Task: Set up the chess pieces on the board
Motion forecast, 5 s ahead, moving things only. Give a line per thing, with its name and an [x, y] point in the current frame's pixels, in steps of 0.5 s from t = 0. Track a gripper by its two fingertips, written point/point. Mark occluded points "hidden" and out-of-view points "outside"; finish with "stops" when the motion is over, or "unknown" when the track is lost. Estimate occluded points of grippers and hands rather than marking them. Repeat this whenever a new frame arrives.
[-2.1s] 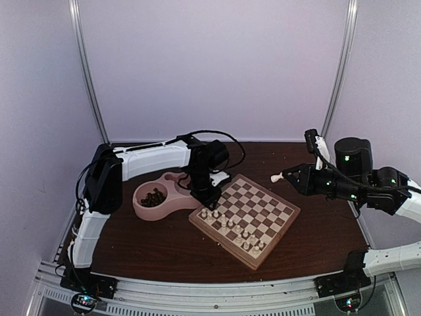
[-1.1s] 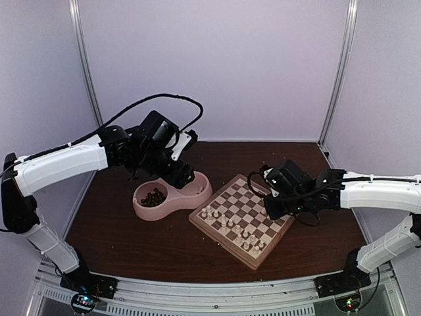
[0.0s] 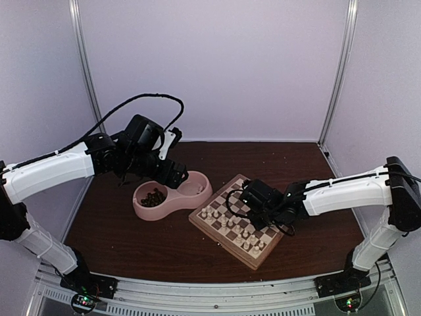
tall white chess piece: hidden hidden hidden [263, 211] [263, 212] [262, 213] [262, 214] [261, 215] [259, 212] [250, 217] [239, 224]
robot's left gripper: [163, 165]/[187, 176] [164, 166]/[188, 177] [164, 168]/[188, 179] [165, 171]/[188, 182] [167, 174]/[189, 185] [168, 172]/[191, 184] [168, 173]/[191, 185] [169, 172]/[191, 184] stops
robot's right gripper: [257, 212]/[260, 211] [255, 214]/[268, 206] [254, 194]/[270, 189] [259, 206]/[270, 201] [259, 206]/[267, 203] [259, 209]/[265, 206] [260, 209]/[266, 206] [261, 210]/[267, 207] [261, 209]/[264, 208] [240, 212]/[243, 210] [231, 223]/[233, 220]

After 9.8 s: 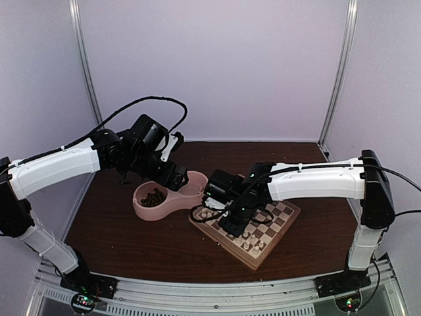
white chess bishop: [200, 190] [200, 190] [200, 190] [200, 190] [200, 190] [200, 190] [200, 190] [200, 190] hidden [193, 190] [186, 191]
robot's left gripper: [163, 170]/[187, 181] [163, 170]/[187, 181] [163, 170]/[187, 181] [168, 170]/[192, 178] [178, 161]/[202, 167] [172, 185]/[190, 189] [185, 181]/[198, 185] [182, 190]/[198, 195] [183, 191]/[196, 193] [182, 188]/[195, 188] [179, 192]/[193, 193]
robot's right gripper: [231, 228]/[231, 227] [229, 230]/[232, 226] [226, 229]/[236, 216] [230, 201]/[245, 187] [240, 186]/[258, 174] [268, 187]/[283, 177] [272, 193]/[287, 184] [270, 195]/[284, 187] [266, 197]/[280, 188] stops

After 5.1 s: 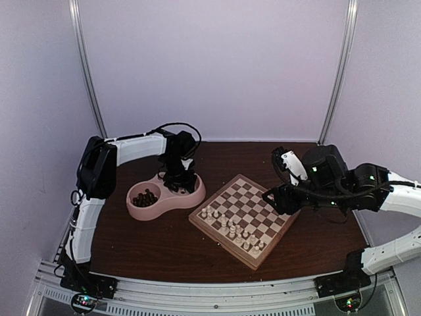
white chess bishop: [183, 191] hidden hidden hidden hidden [212, 192] [212, 192] [212, 194] [223, 192] hidden hidden
robot's left gripper: [178, 192]/[193, 194] [184, 192]/[188, 193] [182, 185]/[186, 186] [187, 178]/[190, 180] [202, 187]/[204, 190] [209, 197]/[210, 200] [210, 197]/[210, 201] [210, 197]/[211, 201] [198, 189]/[203, 203] [167, 175]/[179, 182] [159, 178]/[172, 185]
robot's right gripper: [263, 196]/[278, 188] [262, 196]/[276, 188] [256, 200]/[270, 192] [235, 191]/[248, 188] [217, 180]/[227, 184] [210, 185]/[219, 190] [208, 183]/[214, 187] [211, 187]/[212, 188] [223, 183]/[225, 183] [216, 201]/[218, 200] [210, 211]/[213, 210]

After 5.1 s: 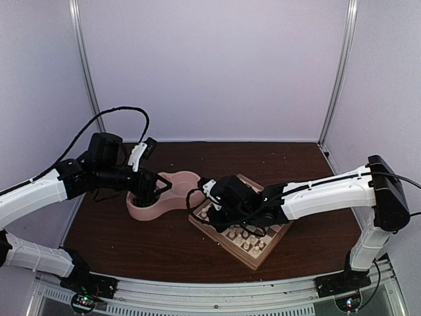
robot's right gripper: [209, 213]/[211, 211] [210, 212]/[213, 210] [212, 215]/[214, 214] [225, 193]/[227, 191] [261, 204]/[263, 203] [253, 207]/[269, 202] [251, 194]/[266, 189] [260, 208]/[269, 205] [261, 209]/[267, 207] [261, 204]/[263, 203] [261, 199]/[262, 199]

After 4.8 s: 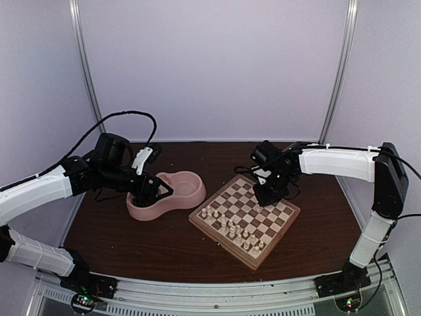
white chess bishop: [259, 207] [261, 200] [262, 210] [262, 212] [261, 214] [241, 207] [227, 203] hidden hidden hidden hidden
robot's left gripper: [158, 184]/[172, 192] [159, 184]/[172, 192] [159, 184]/[173, 192] [159, 184]/[173, 192] [159, 185]/[173, 193] [159, 185]/[173, 193] [159, 186]/[173, 194] [155, 186]/[172, 196] [152, 185]/[169, 195] [149, 184]/[167, 193] [140, 180]/[161, 189]
robot's right gripper: [261, 203]/[263, 203] [264, 197]/[265, 197] [264, 206]/[266, 206] [261, 209]/[268, 205] [262, 211]/[265, 210] [251, 202]/[254, 200] [220, 209]/[222, 207] [215, 215]/[217, 213] [215, 219]/[217, 217] [216, 219]/[218, 217] [217, 223]/[219, 220]

